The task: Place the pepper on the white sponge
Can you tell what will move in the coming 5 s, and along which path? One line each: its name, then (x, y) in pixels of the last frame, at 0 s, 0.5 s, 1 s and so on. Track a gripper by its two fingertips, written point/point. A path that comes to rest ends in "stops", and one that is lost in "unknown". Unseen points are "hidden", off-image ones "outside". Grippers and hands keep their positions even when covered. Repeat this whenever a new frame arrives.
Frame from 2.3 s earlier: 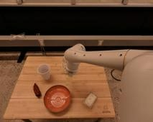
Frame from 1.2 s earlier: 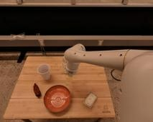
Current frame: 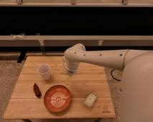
robot's right gripper: (68, 85)/(70, 72) (61, 86)/(56, 74) (51, 91)/(41, 81) (43, 96)/(28, 90) (41, 92)/(26, 88) (42, 93)/(27, 90) (42, 93)/(28, 90) (42, 93)/(28, 90) (42, 93)/(28, 90) (47, 96)/(33, 92) (44, 95)/(28, 92)

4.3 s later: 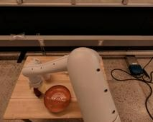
dark red dried pepper: (37, 91) (36, 91) (35, 90) (34, 90) (33, 91) (32, 94) (46, 99) (61, 101) (76, 101) (81, 99) (84, 98)
robot's right gripper: (45, 95)/(30, 91) (46, 96)/(31, 92) (41, 93)/(25, 92) (36, 93)/(28, 93) (32, 94)/(31, 94) (28, 98)/(27, 98) (40, 102)/(39, 102) (60, 105)/(59, 104) (75, 105)/(75, 104) (81, 101)/(80, 101) (83, 101)/(82, 100)

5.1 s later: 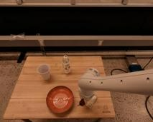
dark red dried pepper: (85, 98) (87, 99) (88, 99) (88, 98) (83, 96) (80, 94) (80, 94) (80, 94) (79, 93) (79, 93) (81, 94)
robot's right gripper: (84, 101)/(83, 101) (86, 103)/(85, 102) (90, 106)/(84, 99) (93, 108)/(81, 95) (93, 108)/(81, 95) (93, 107)/(80, 95) (90, 103)/(77, 91) (85, 96)/(76, 88) (82, 97)/(75, 90) (81, 97)/(75, 91) (79, 94)/(79, 94)

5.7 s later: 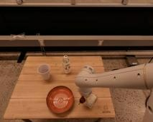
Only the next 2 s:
dark red dried pepper: (84, 96) (86, 98) (88, 99) stops
robot's right gripper: (84, 98)/(83, 97) (89, 102)/(88, 101) (89, 103)/(88, 102) (89, 102)/(88, 101) (88, 101)/(87, 100)

